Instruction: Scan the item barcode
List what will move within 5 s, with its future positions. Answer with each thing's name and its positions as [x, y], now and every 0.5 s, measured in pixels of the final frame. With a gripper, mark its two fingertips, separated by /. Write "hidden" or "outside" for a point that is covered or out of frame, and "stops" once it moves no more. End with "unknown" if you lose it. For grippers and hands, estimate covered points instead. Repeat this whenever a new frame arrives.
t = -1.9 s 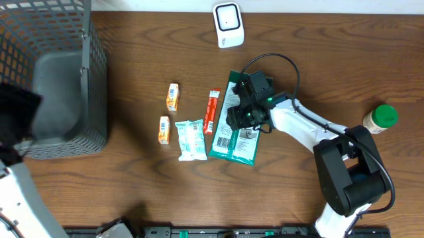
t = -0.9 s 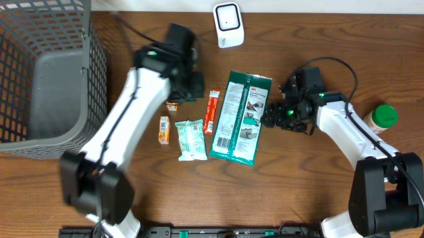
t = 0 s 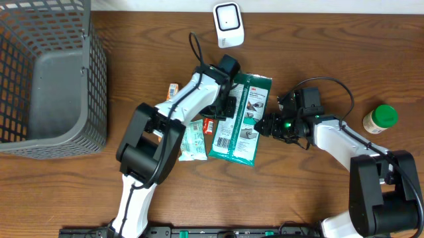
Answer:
green 3M gloves package: [240, 118] [240, 118] [241, 118] [241, 119] [241, 118] [241, 120] [247, 122] [256, 117] [261, 113] [263, 109] [263, 90]
robot's left gripper: [222, 118]/[223, 118] [223, 119]/[224, 119] [223, 119]/[224, 119] [223, 119]/[224, 119] [223, 119]/[224, 119] [223, 118]/[224, 118] [210, 81]/[213, 81] [134, 105]/[137, 104] [88, 115]/[91, 113] [103, 99]/[104, 98] [115, 74]/[121, 72]
robot's right gripper: [255, 127]/[269, 132] [248, 130]/[260, 135] [240, 131]/[249, 134] [241, 132]/[248, 135] [236, 132]/[243, 134] [240, 134]/[240, 134] [246, 135]/[246, 135] [258, 129]/[258, 129] [262, 129]/[262, 129] [264, 127]/[264, 127] [269, 110]/[269, 110]

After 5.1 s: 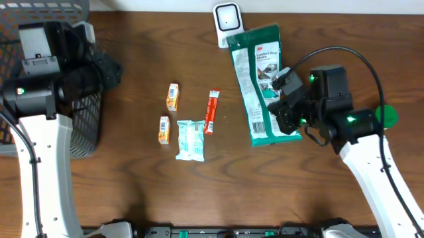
green 3M gloves package: [264, 86] [229, 67] [203, 46] [196, 35] [200, 26] [204, 18] [207, 12] [207, 15] [207, 18] [203, 12] hidden
robot's left gripper: [111, 69]/[122, 65] [88, 67]/[117, 55] [69, 64]/[96, 48] stops
robot's right gripper: [270, 107]/[270, 107] [252, 87]/[252, 87] [241, 62]/[241, 62] [227, 35]/[227, 35] outside [219, 10]/[219, 10] [218, 8]/[218, 8] [215, 19]/[215, 19] [216, 27]/[216, 27] [214, 18]/[214, 18] outside

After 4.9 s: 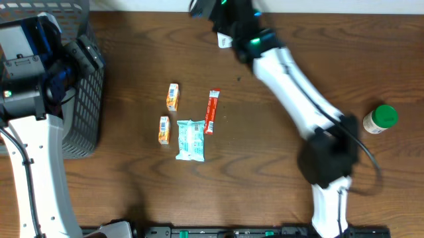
green 3M gloves package: hidden [301, 64] [311, 84] [315, 103] [314, 105] [317, 105] [326, 103] stops
robot's right gripper: outside [299, 55]/[299, 55] [315, 102]/[315, 102] [312, 112]/[343, 109] [279, 100]/[304, 101] [273, 115]/[289, 115] [297, 120]/[315, 121] [298, 115]/[317, 118] [239, 110]/[262, 109] [223, 118]/[242, 117] [212, 105]/[228, 104]

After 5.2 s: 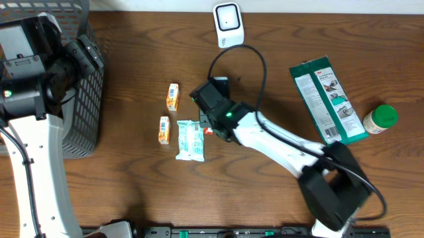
red stick sachet: [211, 111] [212, 111] [213, 111] [234, 120] [243, 123] [243, 123] [246, 128] [248, 131] stops
robot's right gripper: [205, 110]/[221, 110] [210, 108]/[223, 109] [213, 107]/[224, 109] [244, 119]/[259, 120] [248, 89]/[265, 90] [249, 92]/[250, 93] [257, 121]/[257, 121] [251, 116]/[268, 108] [256, 133]/[263, 119] [247, 136]/[250, 132] [245, 134]/[248, 130]

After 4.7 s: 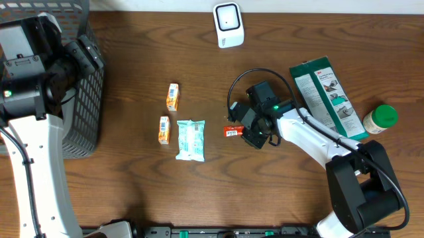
robot's left gripper: [69, 65]/[96, 49] [69, 65]/[96, 49] [69, 65]/[96, 49] [69, 65]/[96, 49] [69, 65]/[96, 49] [103, 91]/[128, 76] [142, 94]/[150, 89] [181, 91]/[187, 89] [224, 104]/[225, 104] [231, 113]/[232, 113] [234, 122]/[235, 122]
robot's right gripper: [246, 136]/[247, 134] [251, 131]/[259, 124] [252, 133]/[262, 126] [249, 135]/[260, 128] [251, 133]/[263, 126] [245, 136]/[251, 133] [248, 138]/[252, 137] [252, 142]/[265, 138] [253, 141]/[265, 138] [253, 142]/[265, 139] [250, 142]/[260, 140]

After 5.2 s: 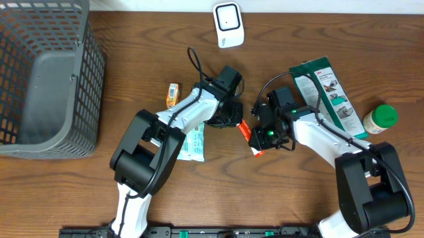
red stick sachet: [248, 135] [249, 135] [249, 131] [250, 111] [248, 93] [234, 83] [225, 77] [225, 74] stops
robot's left gripper: [235, 123]/[236, 123] [235, 123]/[236, 123] [234, 122]/[235, 121] [211, 86]/[212, 86] [191, 96]/[207, 93] [203, 85]/[220, 84] [215, 79]/[228, 80] [221, 79]/[232, 80] stops
robot's right gripper: [250, 144]/[257, 143] [247, 147]/[254, 145] [253, 145]/[253, 145] [266, 128]/[266, 128] [243, 103]/[243, 103] [226, 98]/[226, 98] [222, 93]/[222, 93] [222, 90]/[222, 90] stops

